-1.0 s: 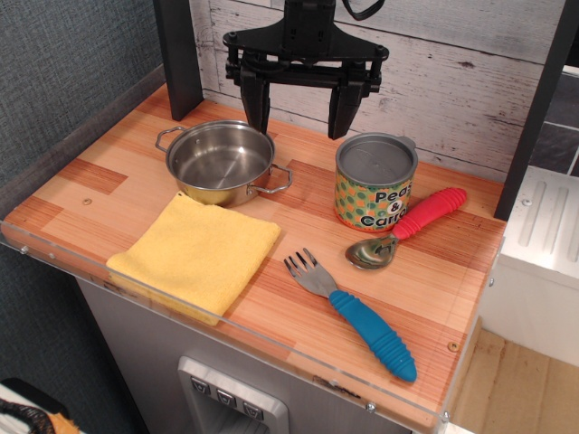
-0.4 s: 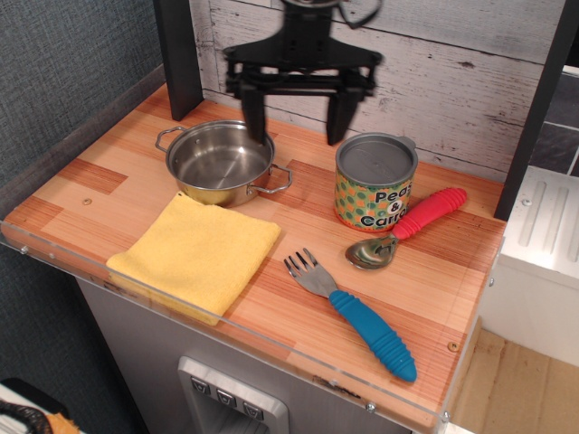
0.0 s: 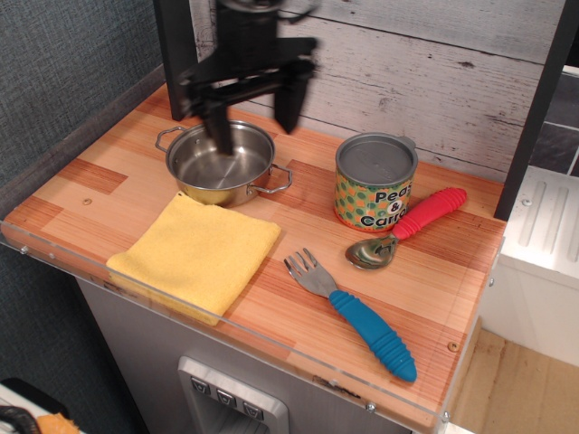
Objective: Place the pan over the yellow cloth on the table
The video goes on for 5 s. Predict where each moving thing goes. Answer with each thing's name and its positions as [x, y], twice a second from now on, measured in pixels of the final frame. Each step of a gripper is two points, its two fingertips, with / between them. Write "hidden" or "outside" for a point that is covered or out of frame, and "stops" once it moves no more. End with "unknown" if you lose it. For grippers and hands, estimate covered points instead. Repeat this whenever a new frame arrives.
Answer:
small steel pan: [221, 163] [221, 163] [221, 163] [221, 163] [213, 154] [208, 142] [202, 131] [193, 172] [189, 213] [190, 227] [192, 239]
black robot gripper: [227, 154]/[289, 133] [214, 188]/[246, 149] [206, 213]/[226, 171] [205, 210]/[213, 190] [204, 197]/[207, 189] [195, 184]/[198, 176] [179, 175]/[184, 167] [167, 219]/[172, 210] [163, 263]/[168, 253] [163, 277]/[172, 261] [163, 288]/[176, 263]

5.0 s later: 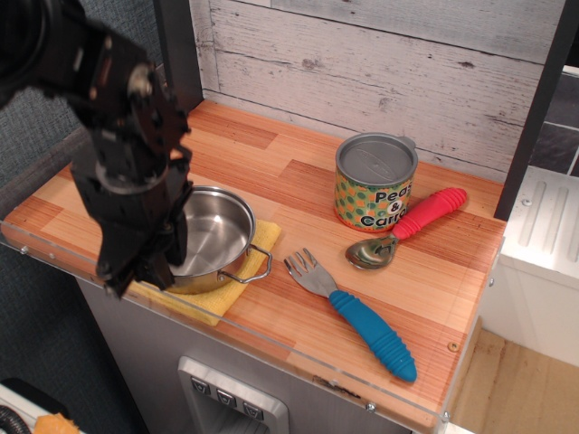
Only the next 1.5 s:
black robot gripper: [163, 288]/[176, 263] [133, 236]/[175, 193] [156, 160]/[223, 142] [204, 127]/[277, 130]

